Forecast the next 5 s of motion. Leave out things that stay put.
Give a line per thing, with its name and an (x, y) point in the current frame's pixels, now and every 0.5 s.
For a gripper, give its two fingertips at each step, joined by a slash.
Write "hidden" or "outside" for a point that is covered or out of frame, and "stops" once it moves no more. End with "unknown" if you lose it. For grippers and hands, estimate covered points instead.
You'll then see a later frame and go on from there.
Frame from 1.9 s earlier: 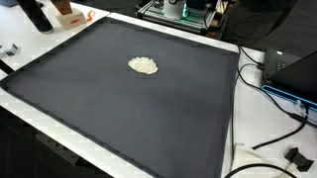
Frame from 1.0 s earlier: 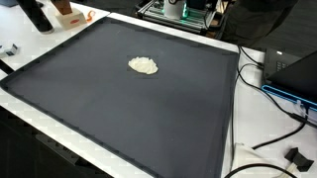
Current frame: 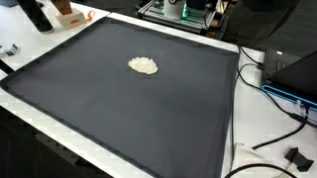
white dough scraper: hidden hidden hidden hidden hidden hidden hidden hidden (145, 1) (143, 13) (140, 28)
gripper: outside outside outside outside outside outside outside outside outside (145, 16)/(145, 16) (143, 33)/(144, 33)

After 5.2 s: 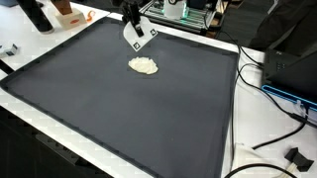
white dough scraper: (139, 34) (139, 38) (138, 40) (135, 40) (134, 37) (133, 31) (132, 23) (137, 16) (141, 12) stops
gripper: (142, 37)/(142, 37) (141, 42)/(141, 42) (140, 44)/(140, 44) (136, 44)/(136, 44) (135, 41)/(134, 42) (133, 35)/(133, 36) (131, 27)/(131, 28) (137, 20)/(137, 21) (141, 15)/(142, 15) (143, 12)/(144, 12) (143, 12)/(144, 12)

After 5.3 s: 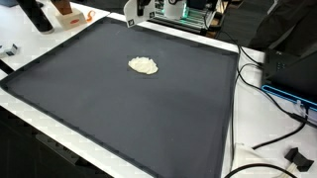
white dough scraper: (139, 11) (134, 17) (133, 21) (130, 24) (126, 27) (126, 31) (125, 35) (125, 39) (127, 42) (128, 42) (130, 41)
gripper: (138, 15)/(139, 15) (131, 20)/(132, 21) (132, 23)/(132, 24) (129, 25)/(130, 26) (126, 28)/(126, 29) (125, 33)/(125, 34) (126, 37)/(126, 38) (126, 39)/(126, 40) (127, 42)/(127, 42) (129, 42)/(129, 43) (130, 40)/(131, 41)

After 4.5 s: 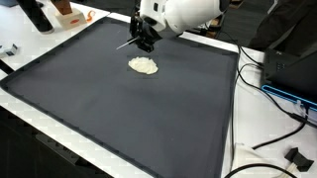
white dough scraper: (128, 43) (131, 41) (138, 41) (145, 40) (152, 38) (155, 36) (155, 37) (154, 49) (152, 57) (150, 62) (148, 67)
gripper: (129, 42)/(129, 43) (131, 40)/(131, 41) (137, 41)/(138, 42) (144, 41)/(145, 41) (151, 40)/(152, 40) (155, 38)/(156, 38) (155, 38)/(156, 38) (154, 51)/(155, 51) (154, 60)/(154, 60) (152, 63)/(152, 64) (149, 68)/(150, 68)

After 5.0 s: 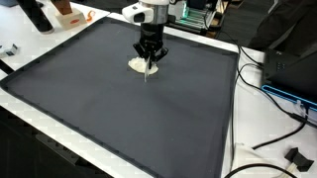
white dough scraper: (148, 67) (148, 67) (148, 66) (148, 61) (148, 57) (149, 55) (148, 58) (145, 66) (136, 72) (137, 69) (140, 63)
large piece of white dough: (143, 65) (143, 65) (143, 64) (142, 61) (141, 59) (141, 58) (141, 60) (139, 64) (136, 68) (136, 67) (137, 63)
small piece of white dough: (153, 70) (153, 70) (153, 68) (153, 64) (153, 60) (154, 59) (152, 62) (150, 69) (143, 74) (145, 72) (147, 66)
gripper: (149, 68)/(150, 68) (149, 68)/(150, 68) (150, 67)/(150, 67) (150, 62)/(151, 62) (150, 57)/(151, 58) (151, 56)/(152, 56) (150, 59)/(151, 59) (147, 67)/(148, 67) (139, 72)/(140, 72) (141, 69)/(141, 70) (144, 62)/(145, 62)

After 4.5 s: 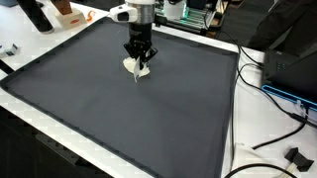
white dough scraper: (137, 69) (140, 62) (144, 56) (147, 52) (145, 58) (143, 64) (143, 63) (144, 57) (147, 51) (147, 52) (146, 43)
large piece of white dough: (136, 67) (137, 63) (137, 59) (138, 56) (137, 58) (137, 59) (137, 59) (136, 58) stops
small piece of white dough: (145, 72) (147, 66) (149, 60) (151, 56) (150, 59) (148, 63) (148, 63) (148, 61) (149, 60) stops
gripper: (141, 69)/(141, 69) (144, 61)/(145, 61) (148, 52)/(149, 52) (149, 51)/(150, 51) (148, 57)/(148, 57) (144, 66)/(145, 66) (143, 64)/(144, 64) (145, 57)/(146, 57) (148, 52)/(149, 52) (149, 52)/(149, 52) (146, 48)/(147, 48)

